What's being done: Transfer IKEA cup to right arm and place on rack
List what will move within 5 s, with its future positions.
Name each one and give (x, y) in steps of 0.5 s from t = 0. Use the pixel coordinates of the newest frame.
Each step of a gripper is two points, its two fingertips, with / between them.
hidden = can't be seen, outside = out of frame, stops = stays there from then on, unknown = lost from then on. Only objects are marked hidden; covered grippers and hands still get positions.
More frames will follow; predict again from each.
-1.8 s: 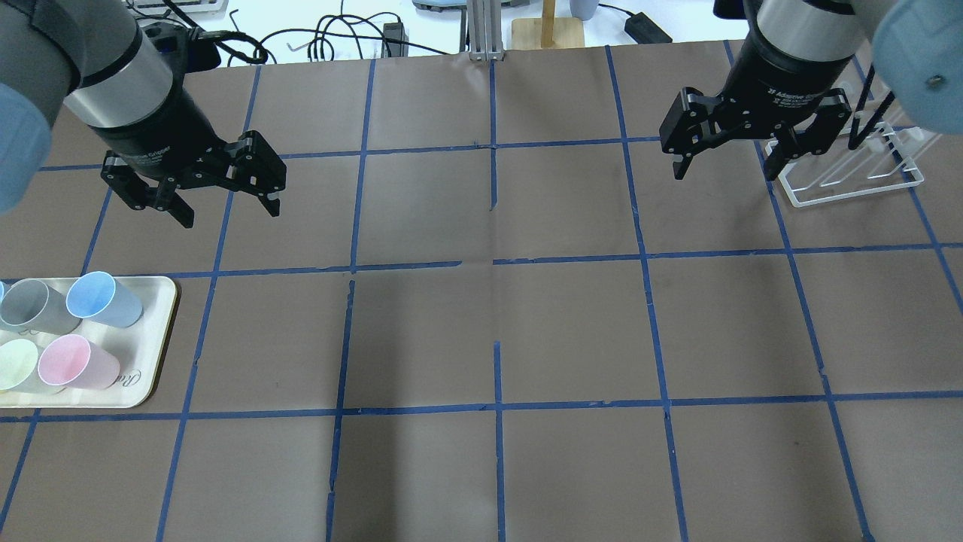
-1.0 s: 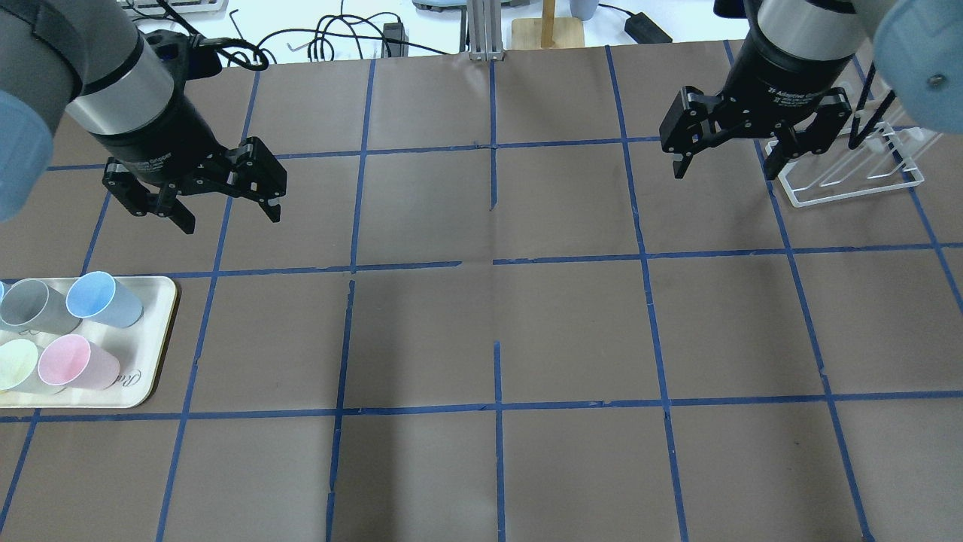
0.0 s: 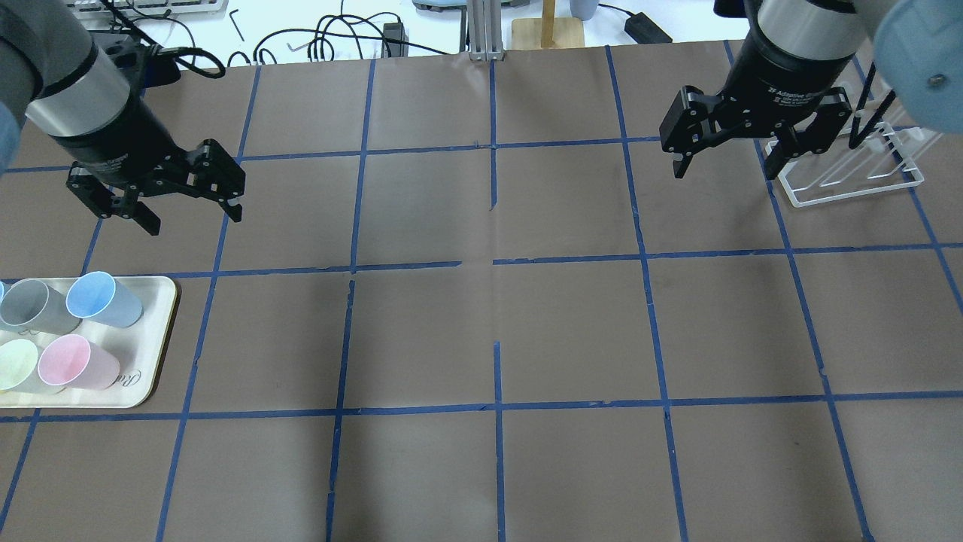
light blue cup: (104, 298) (104, 298) (104, 298) (104, 298) (104, 298) (104, 298) (104, 298) (106, 296) (102, 278) (113, 240) (187, 207)
robot's left gripper: (163, 228)/(238, 216) (95, 225)/(164, 220) (26, 229)/(84, 236) (15, 239)/(62, 256) (37, 249)/(73, 267) (58, 262)/(87, 276) (64, 273)/(90, 286) (80, 284)/(90, 289) (79, 274)/(80, 274) (74, 236)/(75, 237) (159, 197)/(161, 197)
robot's right gripper: (682, 170)/(764, 172) (681, 171)/(764, 173) (681, 172)/(763, 174) (680, 172)/(762, 173) (671, 172)/(752, 175) (671, 173)/(753, 176) (673, 175)/(755, 178) (673, 178)/(754, 181) (674, 180)/(754, 182) (680, 169)/(757, 159) (674, 139)/(741, 128)

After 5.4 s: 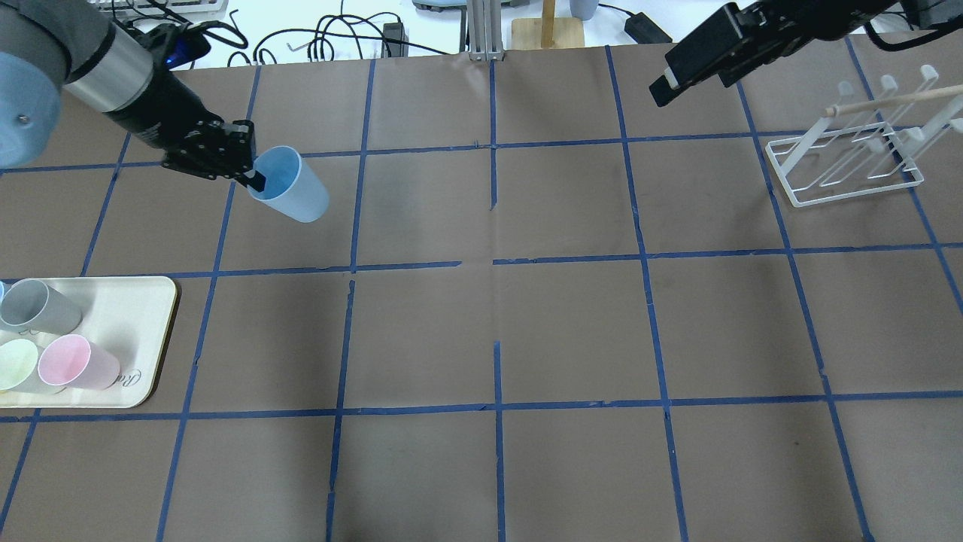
light blue cup: (287, 184) (390, 148) (465, 126) (483, 135) (493, 152) (500, 154) (505, 154) stops
robot's left gripper: (262, 186)/(263, 185) (386, 174)/(387, 174) (442, 140)/(443, 139) (460, 154)/(460, 153) (468, 183)/(468, 182) (473, 176)/(473, 175) (481, 180)/(481, 178) stops
robot's right gripper: (658, 96)/(719, 79) (636, 47)/(679, 26) (640, 40)/(666, 13) (574, 46)/(592, 15) (554, 72)/(570, 44) (555, 127)/(562, 88) (562, 171)/(554, 112) (563, 184)/(549, 118) (559, 182)/(544, 112) (549, 185)/(534, 116) (545, 191)/(530, 124)

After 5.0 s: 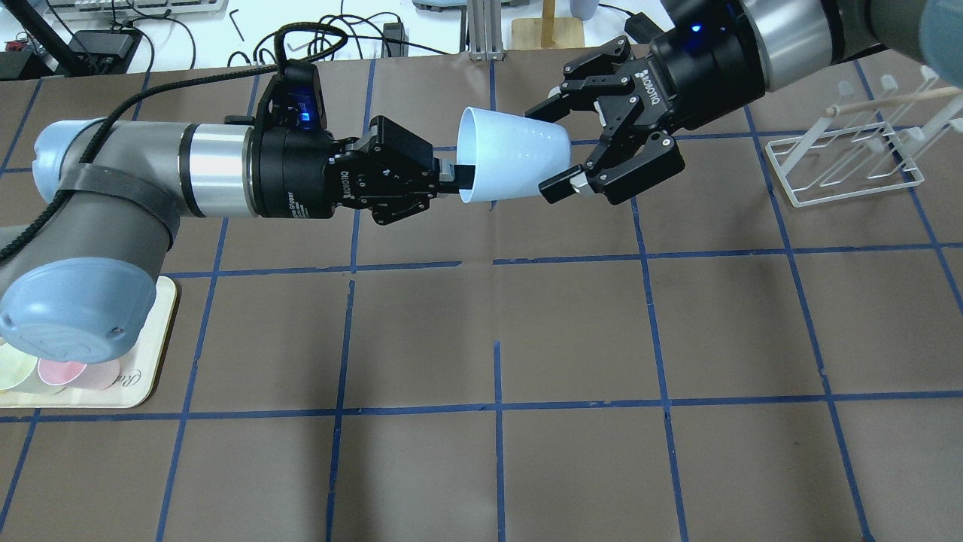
light blue cup: (510, 155) (509, 156) (516, 161) (537, 175) (559, 189) (692, 190) (828, 187) (858, 170) (888, 153) (903, 140) (894, 137)
robot's left gripper: (483, 182)/(484, 180) (483, 182)/(484, 181) (484, 185)/(485, 179) (467, 208)/(479, 159) (443, 227)/(460, 170) (381, 243)/(410, 194) (272, 241)/(323, 210) (182, 238)/(252, 226) (207, 240)/(282, 241) (210, 247)/(285, 248) (194, 243)/(267, 237)
robot's right gripper: (545, 191)/(530, 124) (531, 193)/(520, 144) (528, 195)/(517, 146) (529, 192)/(519, 144) (567, 215)/(554, 168) (722, 213)/(708, 167) (863, 207)/(847, 165) (949, 185)/(943, 145) (949, 156)/(953, 116) (919, 151)/(924, 112) (911, 144)/(917, 106)

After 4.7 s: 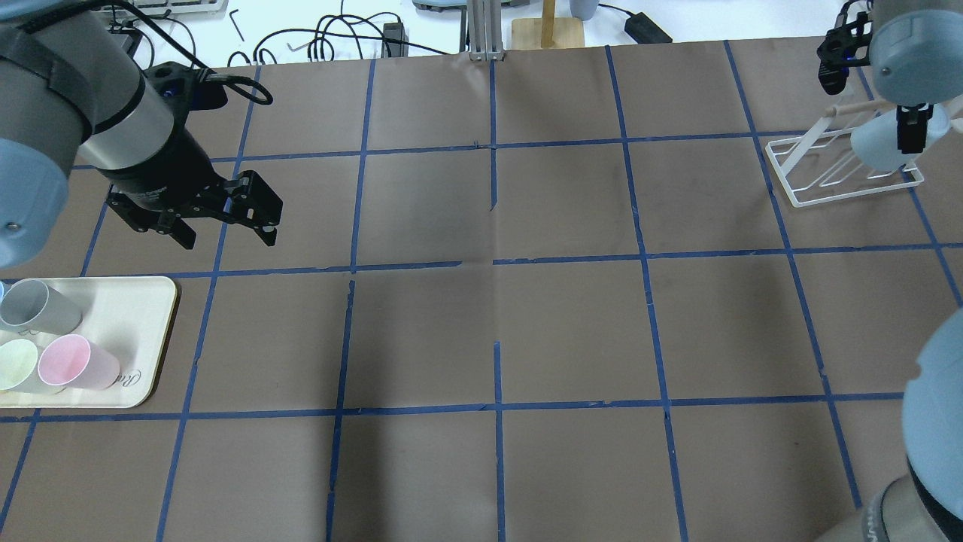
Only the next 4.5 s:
light blue cup: (897, 137) (891, 137) (886, 137) (872, 157) (861, 164) stops
robot's left gripper: (198, 243)/(272, 240) (194, 244)/(267, 238) (214, 244)/(287, 242) (219, 246)/(292, 244) (217, 245)/(291, 244) (214, 244)/(288, 243) (211, 242)/(285, 242) (200, 242)/(276, 243) stops
robot's right gripper: (914, 147)/(919, 109) (908, 144)/(914, 106) (903, 145)/(909, 107) (895, 147)/(902, 104) (897, 137)/(907, 83) (859, 104)/(880, 43) (756, 146)/(807, 103) (648, 176)/(717, 153) (652, 155)/(727, 147) (667, 162)/(745, 159)

